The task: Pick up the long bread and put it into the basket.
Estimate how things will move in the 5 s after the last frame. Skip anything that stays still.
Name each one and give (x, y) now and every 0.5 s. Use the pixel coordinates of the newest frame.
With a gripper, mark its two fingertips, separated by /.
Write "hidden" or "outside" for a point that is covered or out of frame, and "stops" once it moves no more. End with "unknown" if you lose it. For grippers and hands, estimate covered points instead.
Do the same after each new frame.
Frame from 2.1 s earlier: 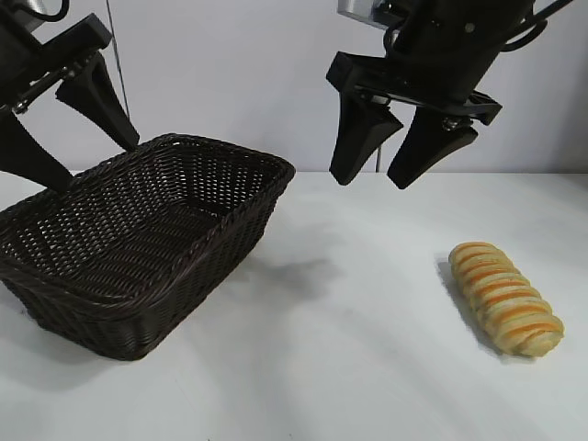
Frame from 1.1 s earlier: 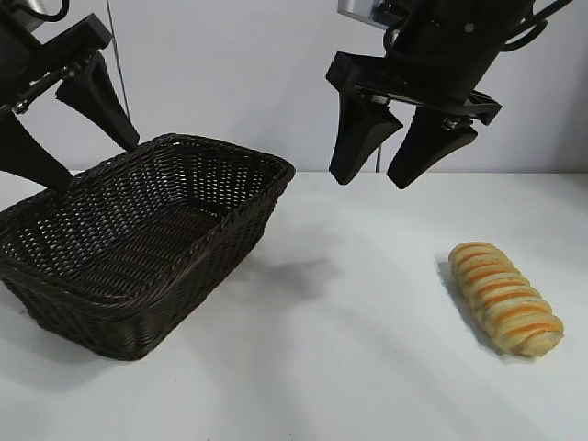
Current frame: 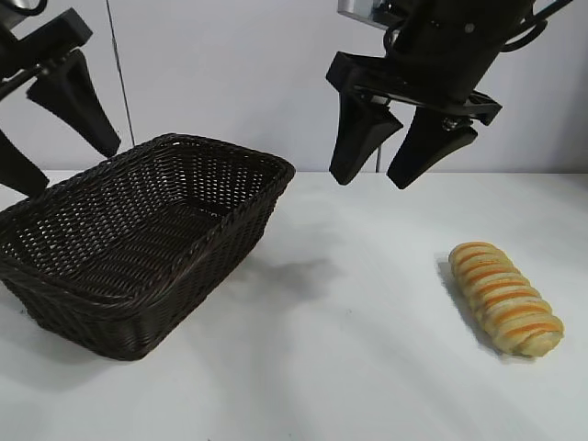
dark wicker basket: (142, 241) (142, 241) (142, 241) (142, 241) (142, 241) (145, 240) (157, 242) (163, 224) (187, 223) (200, 240) (206, 259)
left gripper: (42, 193)/(114, 154) (23, 205)/(68, 168) (5, 218)/(21, 181) (0, 250)/(41, 209) (12, 310)/(81, 249) (34, 317)/(71, 275) (44, 309)/(59, 283) (31, 276)/(44, 253) (45, 249)/(61, 231) (61, 253)/(79, 239) (74, 265)/(93, 254)

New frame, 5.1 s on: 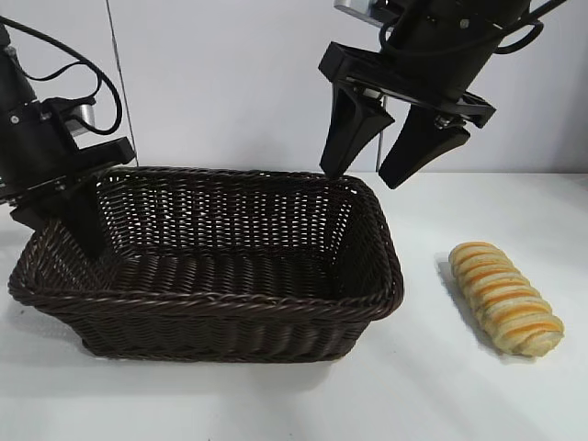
left gripper: (77, 268)/(96, 257) (62, 252)/(113, 241) (45, 218)/(111, 202) (41, 160)/(105, 131) (66, 166)/(128, 132) (92, 174)/(153, 136) (103, 177)/(164, 138) stops
right gripper: (331, 178)/(390, 187) (331, 178)/(390, 187) (331, 178)/(390, 187) (331, 178)/(390, 187) (330, 178)/(389, 187) (330, 178)/(389, 187) (366, 182)/(427, 187) (430, 190)/(496, 187) (465, 208)/(531, 205) (473, 267)/(535, 261) (484, 301)/(527, 294)

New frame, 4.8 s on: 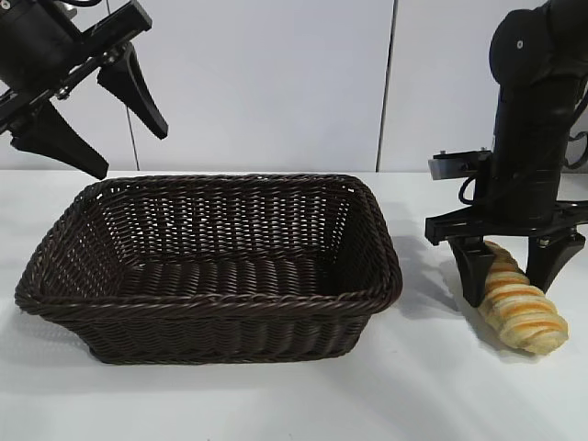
long striped bread: (512, 298) (510, 293) (525, 198) (491, 152) (354, 166) (296, 211) (280, 237) (282, 257) stops
right gripper: (475, 305)/(534, 298) (494, 297)/(521, 291) (510, 202)/(537, 196) (476, 158)/(503, 152) (340, 175)/(366, 166) (284, 216)/(305, 206) (267, 240)/(287, 229) (253, 252)/(300, 233) (254, 197)/(312, 191) (293, 163)/(351, 165) (343, 142)/(399, 150)

